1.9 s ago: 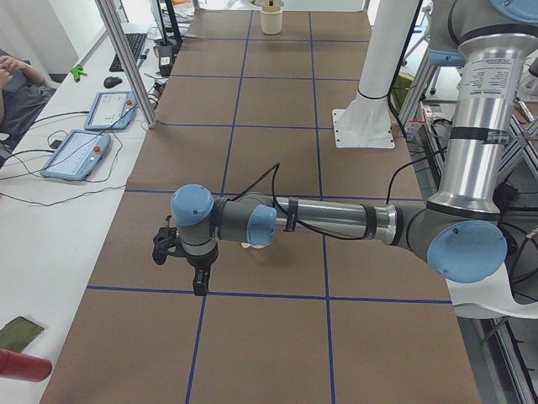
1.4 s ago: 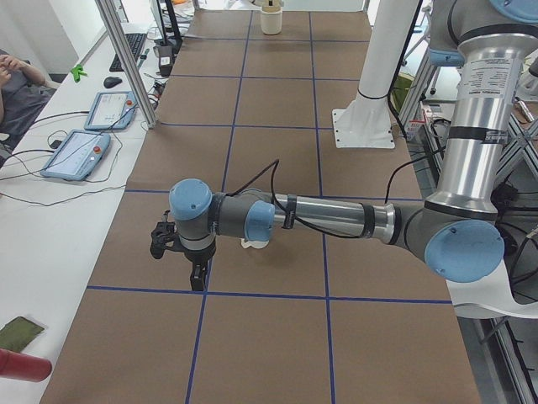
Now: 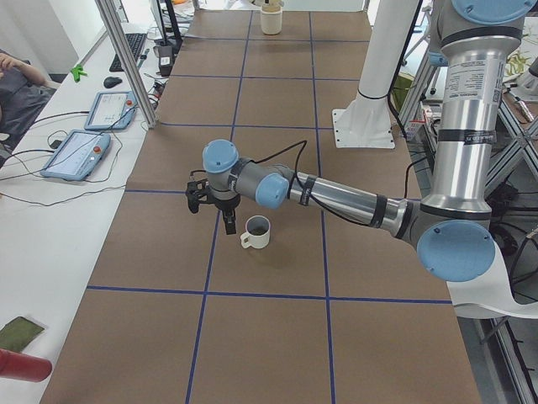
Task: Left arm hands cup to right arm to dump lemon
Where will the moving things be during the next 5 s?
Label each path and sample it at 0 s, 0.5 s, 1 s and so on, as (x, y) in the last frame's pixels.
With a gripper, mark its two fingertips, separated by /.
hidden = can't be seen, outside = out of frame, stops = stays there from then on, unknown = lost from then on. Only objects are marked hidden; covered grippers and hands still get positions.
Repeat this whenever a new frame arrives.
white mug: (256, 232) (256, 232) (256, 232) (256, 232) (256, 232) (248, 218) (228, 181) (211, 147) (206, 126) (204, 110) (207, 105)
robot's left gripper: (232, 231)/(230, 206) (249, 235)/(245, 212) (256, 244)/(252, 221) (259, 248)/(255, 227) (259, 245)/(257, 235) (259, 228)/(259, 227) (234, 193)/(234, 193) (212, 149)/(212, 149) (203, 123)/(202, 122) (208, 110)/(208, 110) (210, 108)/(210, 107)
robot's right gripper: (266, 4)/outside (265, 5)/outside (265, 5)/outside (265, 5)/outside (265, 5)/outside (264, 4)/outside outside (242, 9)/(239, 3) (236, 28)/(230, 21) (244, 53)/(233, 47) (254, 67)/(240, 61)

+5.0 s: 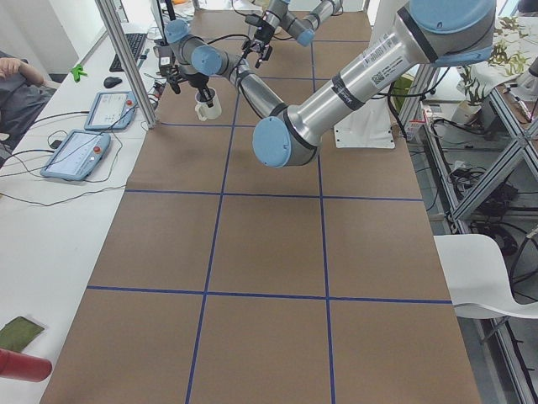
white mug: (208, 104) (218, 97) (228, 89) (239, 82) (243, 78) (247, 75) stops
robot's left gripper: (211, 107)/(211, 106) (222, 93)/(222, 92) (232, 86)/(232, 86) (241, 82)/(241, 81) (247, 75)/(247, 75) (249, 74)/(249, 73) (251, 73)/(251, 73) (253, 71)/(253, 71) (253, 71)/(253, 71) (253, 71)/(253, 71) (256, 76)/(249, 65)
robot's right gripper: (254, 68)/(241, 62) (257, 74)/(244, 67) (258, 77)/(245, 70) stops

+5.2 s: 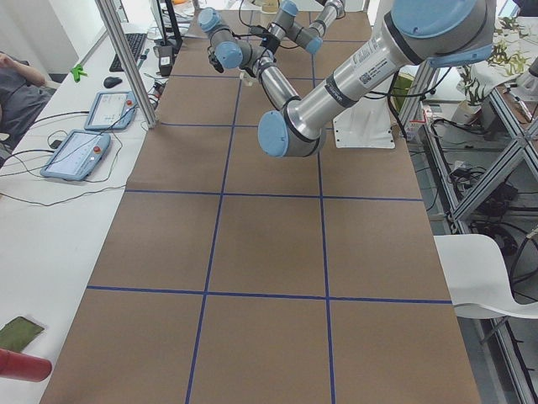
white mug: (250, 72) hidden hidden hidden (255, 6) (262, 2) (265, 2) (268, 1) hidden hidden hidden
robot's left gripper: (255, 76)/(247, 63) (245, 74)/(235, 59) (235, 75)/(225, 59) (232, 76)/(222, 60) (232, 75)/(222, 60) (229, 75)/(218, 60) (227, 76)/(216, 60) (224, 75)/(214, 59) (222, 74)/(211, 58) (218, 75)/(208, 59) (215, 76)/(205, 59)
robot's right gripper: (256, 79)/(246, 73) (254, 76)/(244, 70) (241, 53)/(236, 46) (245, 27)/(243, 20) (258, 14)/(256, 8) (266, 10)/(265, 8) (273, 7)/(272, 10) (273, 2)/(273, 9) outside/(272, 7) outside/(270, 3) outside

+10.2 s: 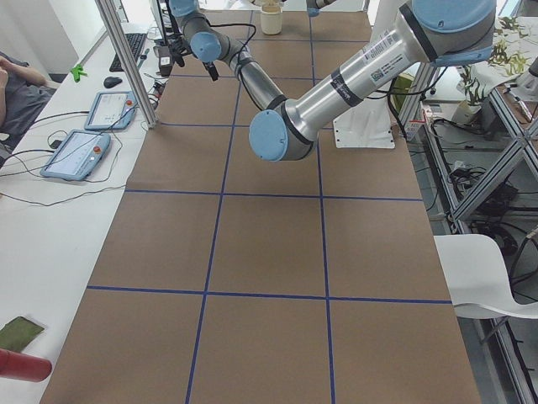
white mug: hidden hidden (256, 1) (242, 1) (227, 8) (215, 17) (224, 30) (232, 42) (240, 53) hidden hidden
robot's left gripper: (215, 80)/(206, 63) (214, 80)/(205, 63) (213, 83)/(205, 65) (208, 87)/(203, 69) (205, 97)/(201, 80) (203, 101)/(200, 85) (205, 101)/(202, 85) (212, 98)/(210, 81) (225, 97)/(223, 80) (232, 93)/(227, 76) (237, 86)/(231, 68)
robot's right gripper: outside/(274, 1) outside/(269, 2) outside/(255, 1) (241, 3)/(239, 3) (228, 16)/(224, 12) (220, 28)/(216, 21) (225, 40)/(220, 31) (237, 58)/(231, 47) (245, 69)/(239, 56) (249, 76)/(243, 63) (250, 77)/(245, 63)

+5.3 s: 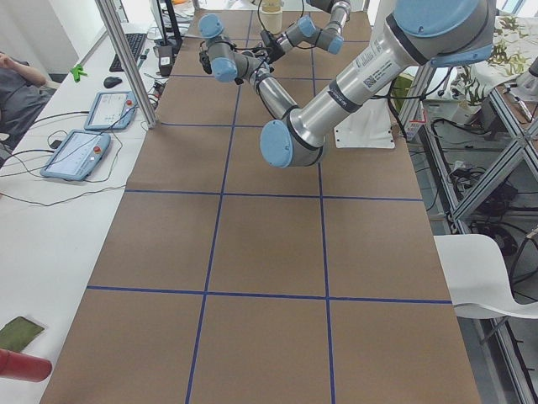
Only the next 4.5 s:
robot's left gripper: (241, 83)/(236, 64) (249, 81)/(245, 63) (252, 80)/(248, 64) (250, 75)/(247, 63) (251, 74)/(248, 65) (250, 74)/(249, 68) (250, 73)/(250, 70) (250, 71)/(250, 70) (247, 72)/(247, 71) (232, 72)/(231, 71)

